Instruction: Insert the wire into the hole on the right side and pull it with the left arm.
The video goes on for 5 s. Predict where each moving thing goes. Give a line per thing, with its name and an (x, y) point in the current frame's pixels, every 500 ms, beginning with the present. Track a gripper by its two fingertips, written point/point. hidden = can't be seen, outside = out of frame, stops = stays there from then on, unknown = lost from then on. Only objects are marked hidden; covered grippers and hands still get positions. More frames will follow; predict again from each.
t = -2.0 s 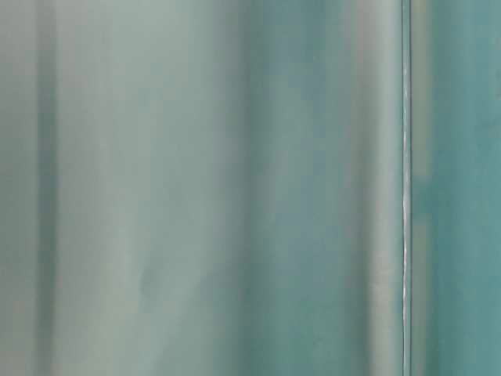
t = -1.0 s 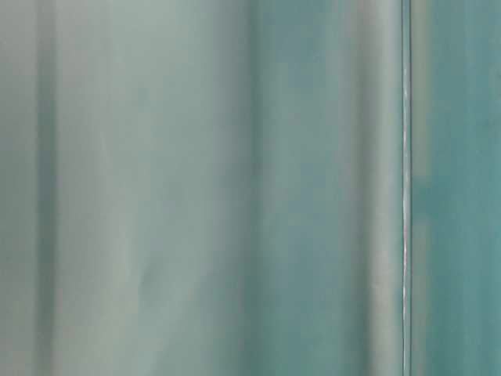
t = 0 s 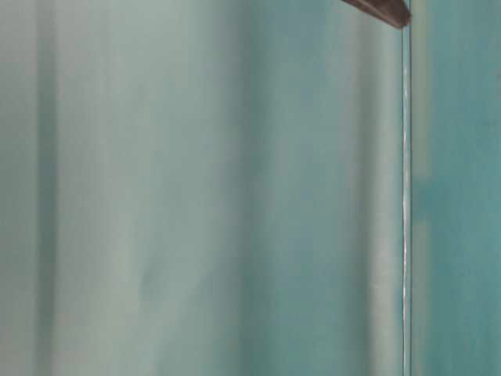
thin white wire: hidden hidden hidden hidden hidden hidden hidden hidden (439, 117) (428, 106) (447, 86)
right gripper: (405, 23)/(437, 0) (460, 51)/(495, 24) (499, 78)/(499, 48) (499, 92)/(499, 62) (499, 99)/(499, 72) (499, 96)/(499, 79) (499, 92)/(499, 89) (499, 99)/(499, 95) (463, 91)/(466, 85) (422, 70)/(429, 65) (439, 45)/(446, 40)
left gripper: outside (451, 356)/(484, 374) (454, 354)/(487, 374) (454, 354)/(487, 374) (454, 354)/(487, 374) (454, 354)/(487, 374) (451, 351)/(484, 373) (444, 343)/(477, 366) (416, 332)/(444, 356) (377, 329)/(393, 348) (387, 338)/(399, 345)

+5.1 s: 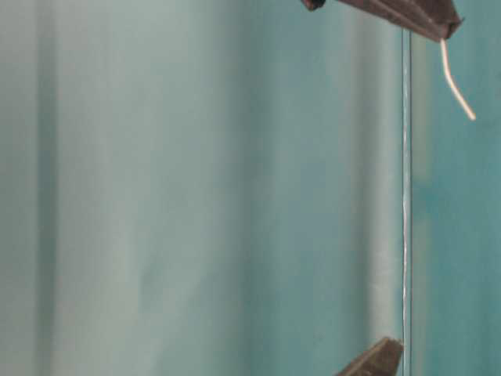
thin white wire: (452, 81) (485, 42) hidden hidden hidden hidden hidden hidden hidden hidden hidden
right gripper: (443, 38)/(450, 34) (478, 1)/(483, 0) outside outside outside outside outside outside outside outside outside
left gripper: (390, 340)/(400, 345) (444, 362)/(458, 366) (477, 342)/(492, 346) outside outside outside outside outside outside outside outside

